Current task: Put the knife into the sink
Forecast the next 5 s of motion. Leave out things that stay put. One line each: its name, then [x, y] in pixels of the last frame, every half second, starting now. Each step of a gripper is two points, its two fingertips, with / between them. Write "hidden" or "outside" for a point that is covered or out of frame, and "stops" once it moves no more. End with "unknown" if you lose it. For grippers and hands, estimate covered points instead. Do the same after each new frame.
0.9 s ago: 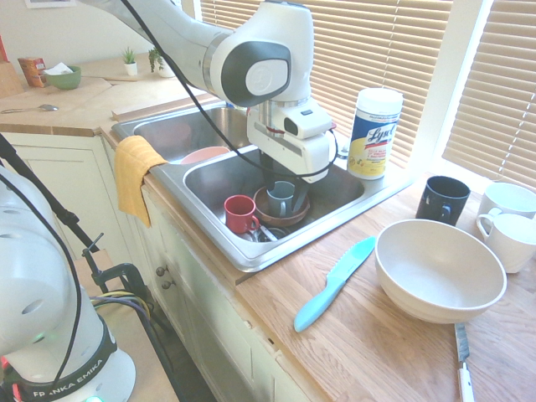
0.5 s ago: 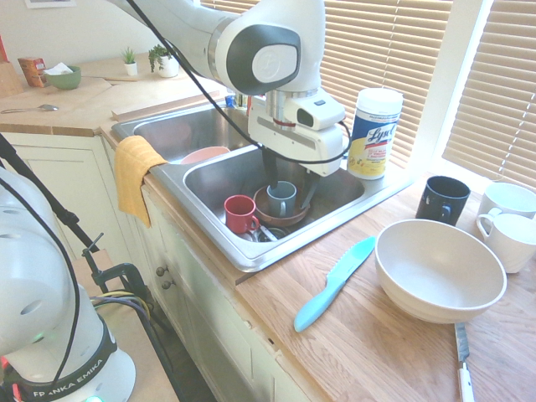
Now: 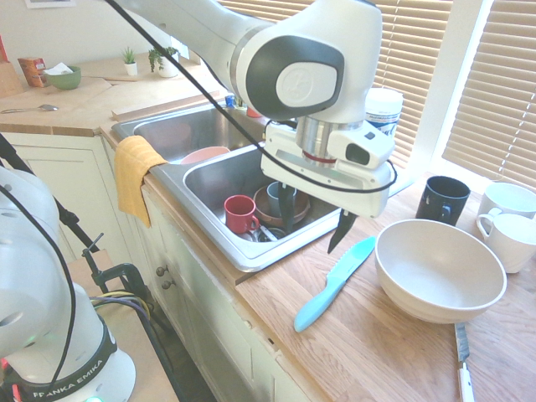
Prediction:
light blue plastic knife: [334, 282] [334, 282] [334, 282] [334, 282] [332, 282] [330, 280] [328, 277] [325, 256] [322, 234] [296, 204] [277, 185]
gripper: [332, 249]/[292, 229] [338, 293]/[299, 270] [344, 296]/[306, 273] [343, 298]/[305, 275] [340, 297]/[307, 276] [332, 293]/[316, 282] [328, 289]/[322, 285] [325, 260]/[319, 256] [326, 242]/[320, 238] [309, 206]/[303, 203] [273, 186]/[268, 184]

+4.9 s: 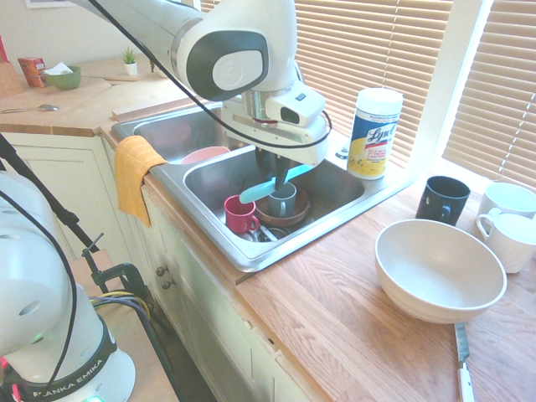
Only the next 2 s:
light blue plastic knife: [277, 182] [275, 194] [276, 212] [277, 224] [276, 226]
gripper: [279, 186]/[274, 184] [273, 198]/[269, 196] [276, 215]/[272, 213] [271, 234]/[267, 231] [264, 236]/[261, 233]

